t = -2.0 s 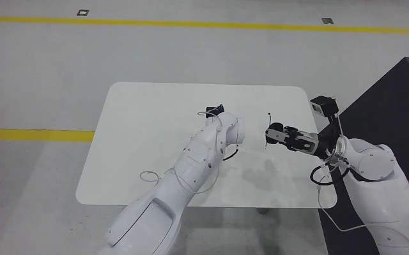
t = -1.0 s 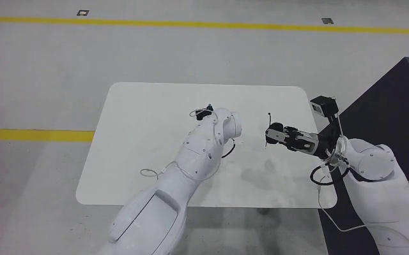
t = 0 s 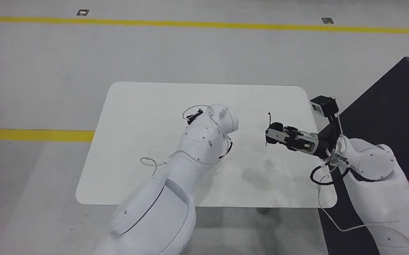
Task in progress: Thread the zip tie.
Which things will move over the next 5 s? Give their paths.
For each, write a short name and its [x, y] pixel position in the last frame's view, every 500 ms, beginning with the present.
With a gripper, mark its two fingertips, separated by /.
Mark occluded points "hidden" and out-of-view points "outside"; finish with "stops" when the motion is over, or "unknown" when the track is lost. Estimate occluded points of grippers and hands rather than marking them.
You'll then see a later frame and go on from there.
black zip tie: [268, 131] [268, 131] [268, 131] [268, 131] [268, 131] [270, 134] [275, 140] [276, 146] [275, 149] [282, 150] [284, 154]
thin black zip tie: hidden hidden hidden hidden hidden hidden hidden hidden hidden [237, 106] [246, 116]
robot's left gripper: [205, 150]/[205, 150] [201, 153]/[210, 150] [200, 155]/[207, 153] [201, 156]/[204, 154] [202, 153]/[202, 153] [210, 132]/[211, 131] [210, 115]/[210, 115] [222, 102]/[223, 102] [229, 91]/[230, 91] [232, 97]/[232, 97] [250, 114]/[250, 114]
robot's right gripper: [265, 132]/[264, 132] [265, 132]/[264, 132] [265, 132]/[264, 132] [265, 132]/[264, 132] [265, 132]/[264, 132] [265, 132]/[264, 132] [263, 137]/[263, 137] [276, 146]/[276, 146] [277, 147]/[277, 147] [276, 151]/[275, 151] [284, 156]/[284, 156]

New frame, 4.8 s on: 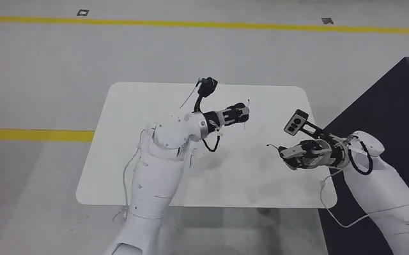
black zip tie: [283, 154] [286, 154] [287, 154] [294, 152] [292, 159] [290, 166] [287, 171] [283, 172] [279, 173] [274, 179] [275, 178]
thin black zip tie: [247, 114] [246, 117] [248, 117] [256, 115] [259, 117] [263, 119] [266, 122] [268, 127] [270, 131] [265, 129] [264, 135]
robot's left gripper: [249, 110]/[249, 110] [249, 114]/[250, 113] [249, 114]/[250, 113] [257, 108]/[257, 108] [266, 110]/[266, 110] [271, 113]/[271, 113] [273, 117]/[273, 117] [276, 124]/[276, 124] [278, 126]/[278, 126] [271, 124]/[271, 124] [271, 130]/[270, 130]
robot's right gripper: [280, 156]/[280, 156] [284, 156]/[284, 156] [284, 156]/[284, 156] [298, 152]/[298, 152] [298, 165]/[297, 166] [289, 171]/[288, 171] [282, 175]/[282, 176] [287, 182]/[286, 182] [277, 175]/[277, 175] [272, 181]/[272, 181] [273, 180]/[273, 180]

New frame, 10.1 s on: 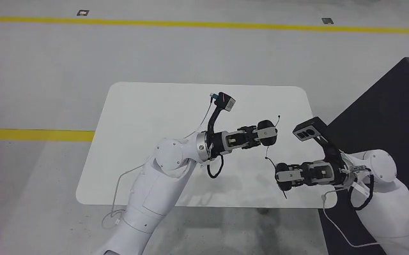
black zip tie: [277, 176] [278, 175] [278, 174] [273, 171] [268, 171] [267, 169] [267, 167] [266, 167] [264, 167] stops
thin black zip tie: [270, 136] [269, 137] [267, 137] [264, 136] [262, 135] [260, 136] [257, 138] [253, 140] [250, 142] [248, 144] [249, 149]
robot's left gripper: [278, 131]/[278, 131] [278, 131]/[278, 131] [273, 132]/[273, 132] [271, 131]/[271, 131] [268, 129]/[268, 129] [266, 132]/[266, 132] [261, 132]/[261, 132] [253, 135]/[253, 135] [253, 135]/[253, 135] [251, 137]/[251, 137] [252, 145]/[252, 145]
robot's right gripper: [275, 178]/[275, 178] [276, 175]/[276, 175] [276, 175]/[276, 175] [271, 172]/[271, 172] [265, 174]/[265, 174] [265, 170]/[265, 170] [264, 168]/[264, 167] [264, 168]/[264, 168] [264, 168]/[264, 168] [261, 167]/[261, 167] [259, 170]/[259, 170]

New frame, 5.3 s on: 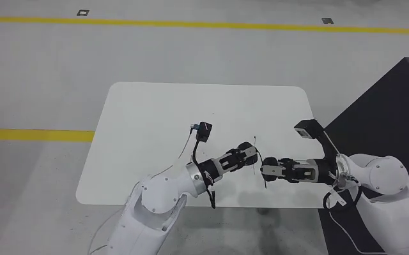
black zip tie: [262, 168] [262, 169] [275, 184] [289, 193] [306, 186] [317, 176] [317, 176] [324, 156] [300, 163] [279, 167] [269, 164]
thin black zip tie: [254, 156] [238, 128] [233, 129] [232, 131] [228, 130] [217, 126] [238, 138] [250, 143] [248, 136] [244, 128] [235, 121]
robot's left gripper: [256, 149]/[257, 149] [240, 122]/[240, 121] [246, 125]/[246, 125] [234, 120]/[233, 119] [227, 125]/[226, 125] [219, 116]/[219, 116] [242, 132]/[241, 132] [256, 139]/[256, 139] [240, 137]/[241, 137] [248, 123]/[248, 123] [236, 113]/[237, 114]
robot's right gripper: [259, 170]/[259, 170] [259, 170]/[259, 170] [261, 179]/[261, 179] [282, 199]/[282, 199] [321, 184]/[321, 184] [321, 178]/[320, 179] [321, 178]/[320, 179] [326, 157]/[325, 157] [336, 149]/[335, 149] [276, 168]/[276, 168] [265, 166]/[265, 166]

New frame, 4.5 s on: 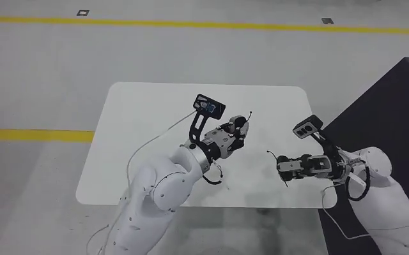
black zip tie: [279, 167] [269, 164] [262, 162] [259, 164] [258, 166] stops
thin black zip tie: [244, 128] [235, 121] [236, 125] [243, 131] [246, 133] [246, 133] [244, 135] [246, 135] [247, 137] [245, 137] [244, 139]
robot's left gripper: [248, 123]/[248, 123] [236, 113]/[237, 114] [237, 116]/[237, 116] [246, 129]/[247, 129] [248, 129]/[249, 129] [248, 127]/[248, 127] [241, 130]/[241, 130] [247, 129]/[248, 129] [247, 130]/[248, 130] [245, 131]/[246, 131] [245, 133]/[246, 133]
robot's right gripper: [276, 168]/[276, 168] [265, 166]/[265, 166] [262, 162]/[261, 162] [253, 169]/[254, 168] stops

